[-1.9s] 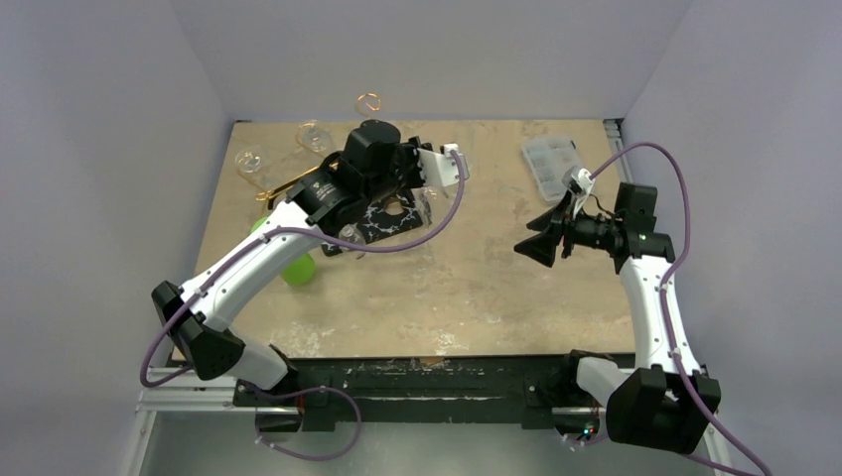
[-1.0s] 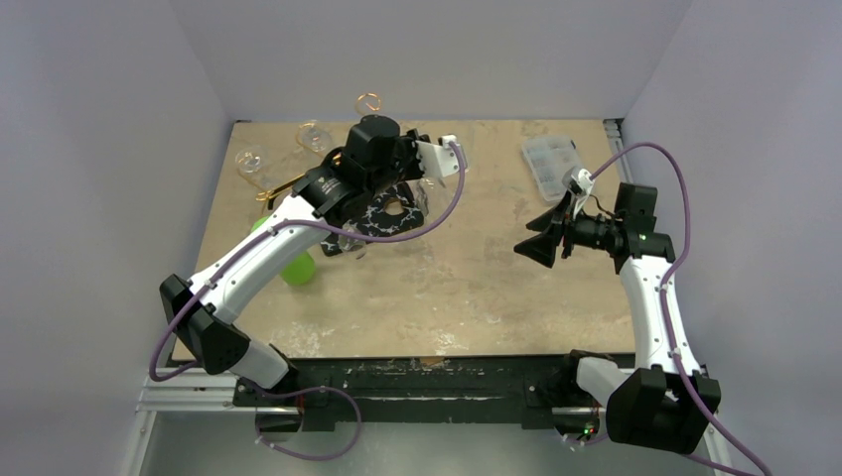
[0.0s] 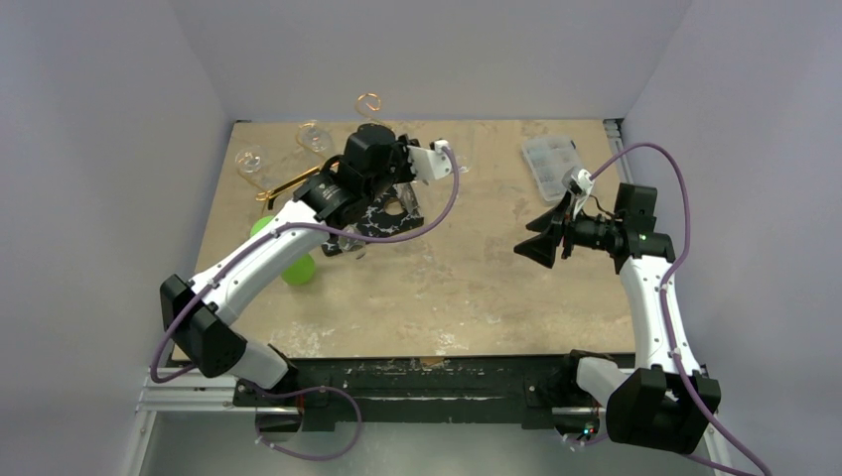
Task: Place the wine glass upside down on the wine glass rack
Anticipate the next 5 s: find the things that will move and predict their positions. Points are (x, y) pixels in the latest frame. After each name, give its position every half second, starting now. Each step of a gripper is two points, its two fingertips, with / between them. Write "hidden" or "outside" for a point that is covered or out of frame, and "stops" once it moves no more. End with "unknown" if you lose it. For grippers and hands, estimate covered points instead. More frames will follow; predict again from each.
clear wine glass: (407, 189) (401, 198) (399, 207) (408, 221) (414, 215) (414, 204) (414, 199) (414, 198) (411, 196) (409, 193) (410, 188)
robot's left gripper: (396, 146)/(396, 146) (387, 155)/(387, 155) (386, 168)/(386, 168) (395, 176)/(395, 176) (402, 172)/(402, 172) (401, 161)/(401, 161) (403, 156)/(403, 156) (402, 156)/(402, 158) (396, 156)/(399, 164) (389, 152)/(394, 164) (379, 150)/(385, 164)

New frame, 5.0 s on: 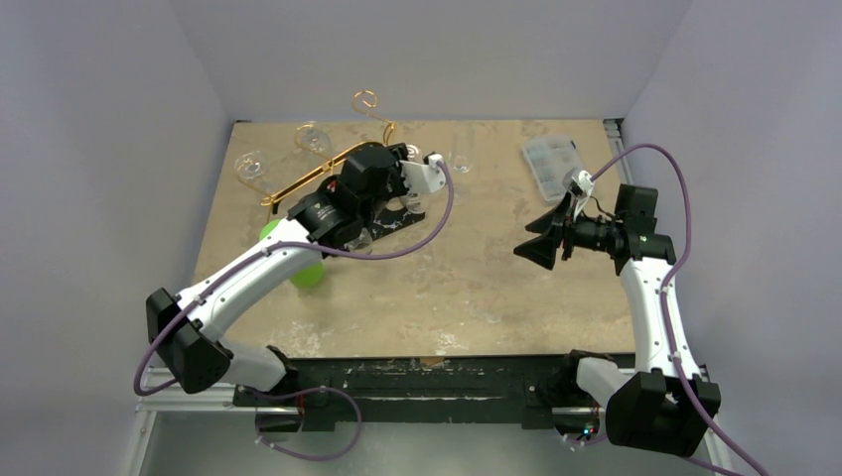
robot's left gripper: (378, 150)/(385, 165) (365, 154)/(374, 171) (336, 158)/(352, 178) (309, 185)/(341, 211) (295, 199)/(337, 222) (304, 204)/(344, 227) (305, 205)/(344, 229) (304, 205)/(343, 228) (301, 205)/(342, 227) stops
robot's right gripper: (514, 248)/(524, 229) (514, 248)/(524, 229) (514, 248)/(524, 228) (516, 253)/(527, 232) (524, 237)/(534, 214) (503, 206)/(514, 183) (493, 178)/(506, 156) (480, 170)/(495, 150) (473, 158)/(491, 143) (465, 150)/(484, 139) (445, 139)/(464, 136)

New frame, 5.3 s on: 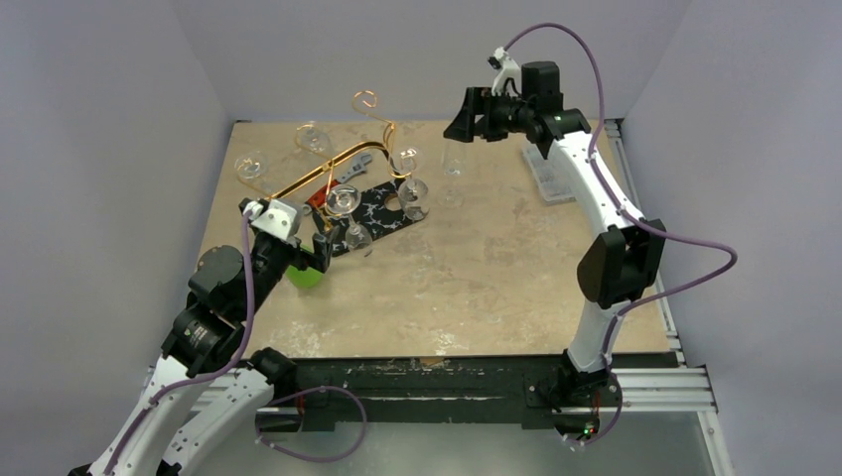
tall clear champagne flute: (453, 164) (454, 167) (461, 173) (475, 188) (479, 225) (473, 253) (466, 271) (456, 274) (448, 269) (443, 259) (440, 252)
robot's left gripper: (295, 204)/(337, 224) (295, 204)/(337, 224) (295, 204)/(337, 224) (293, 204)/(335, 224) (305, 208)/(346, 228) (336, 232)/(368, 247) (375, 282)/(401, 292) (383, 300)/(407, 298) (393, 307)/(409, 296) (397, 306)/(408, 292) (397, 304)/(402, 294)
robot's right gripper: (446, 133)/(467, 131) (460, 130)/(473, 130) (468, 130)/(468, 130) (484, 149)/(484, 149) (489, 187)/(490, 187) (485, 215)/(485, 214) (478, 233)/(479, 232) (470, 235)/(471, 235) (464, 230)/(464, 230) (461, 216)/(461, 216) (459, 209)/(459, 209)

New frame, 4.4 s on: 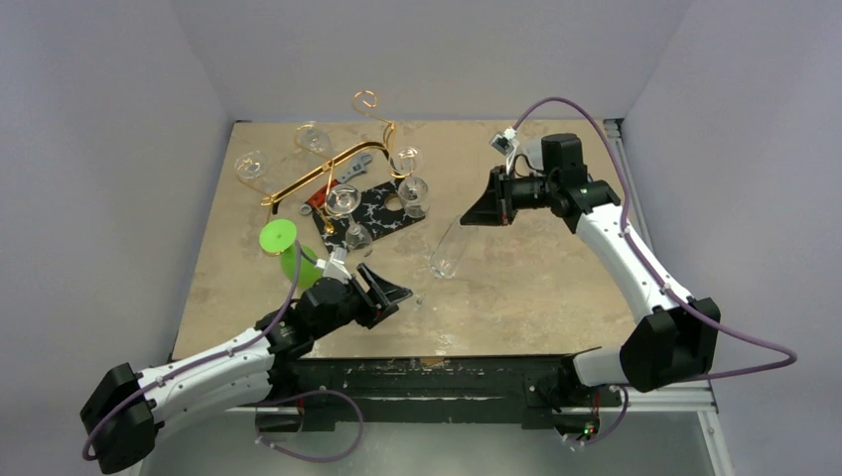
tall clear champagne flute: (443, 260) (440, 254) (439, 251) (434, 261) (434, 272) (439, 283) (445, 304) (448, 315) (451, 320) (453, 315) (455, 310)
robot's left gripper: (399, 305)/(409, 292) (395, 306)/(402, 293) (400, 295)/(400, 295) (392, 299)/(392, 299) (383, 303)/(383, 303) (376, 299)/(376, 299) (376, 290)/(376, 290) (383, 278)/(383, 278) (400, 274)/(400, 274) (405, 261)/(405, 261) (411, 254)/(411, 254)
robot's right gripper: (461, 220)/(461, 220) (459, 211)/(459, 210) (459, 209)/(460, 209) (462, 226)/(465, 217) (492, 230)/(501, 210) (510, 229)/(521, 212) (509, 233)/(519, 217) (509, 233)/(518, 216) (509, 234)/(518, 216) stops

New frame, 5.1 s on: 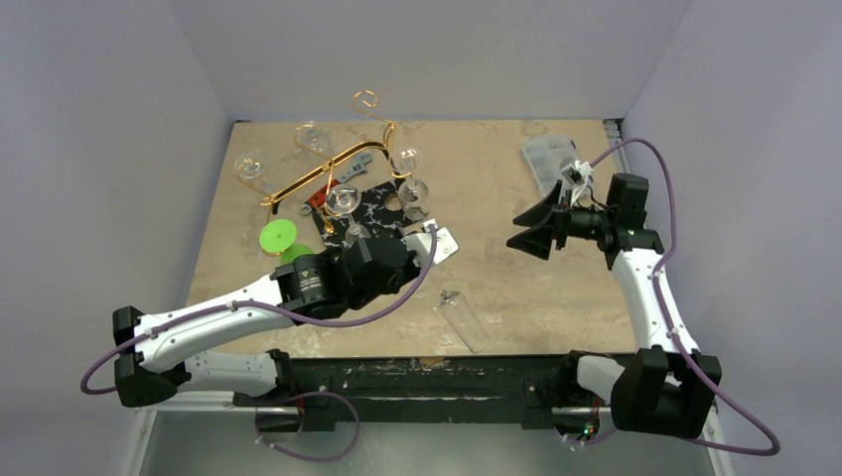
tall clear champagne flute: (455, 309) (464, 306) (473, 303) (474, 300) (476, 298) (475, 298) (471, 296) (454, 275) (439, 243) (443, 215) (457, 173)
robot's left gripper: (415, 253)/(415, 253) (431, 251)/(431, 251) (437, 248)/(437, 248) (438, 246)/(438, 246) (441, 246)/(441, 246) (442, 246)/(442, 246) (439, 243)/(439, 243) (423, 222)/(423, 222) (409, 187)/(409, 187) (416, 154)/(416, 154) (427, 116)/(427, 116)
robot's right gripper: (507, 242)/(512, 223) (497, 250)/(498, 230) (489, 258)/(489, 236) (487, 260)/(487, 238) (485, 263)/(483, 241) (483, 265)/(481, 242) (485, 267)/(483, 243) (501, 249)/(507, 225) stops

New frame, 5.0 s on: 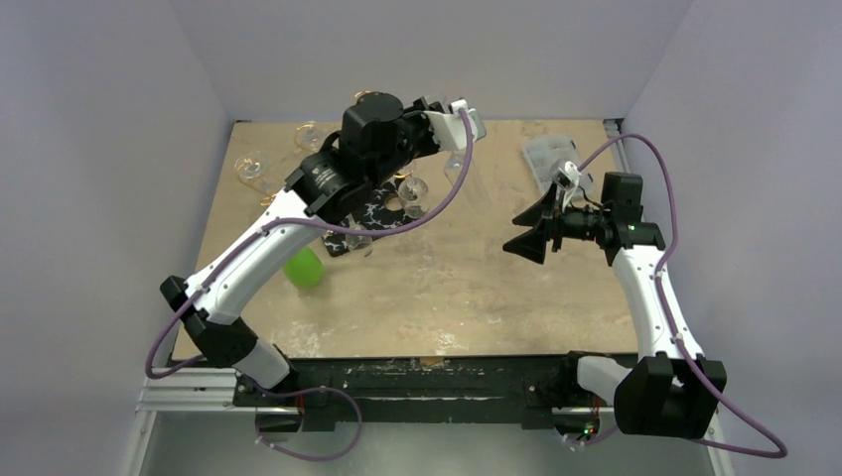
tall clear champagne flute: (458, 170) (452, 137) (445, 124) (438, 118) (436, 118) (429, 125) (422, 129) (414, 134) (405, 138) (396, 139) (388, 137)
robot's left gripper: (430, 113)/(430, 113) (422, 86)/(422, 86) (413, 76)/(413, 76) (401, 69)/(401, 69) (398, 71)/(398, 71) (397, 79)/(397, 79) (390, 83)/(390, 83) (379, 92)/(379, 92) (373, 99)/(373, 99) (363, 99)/(363, 99) (354, 98)/(354, 98)

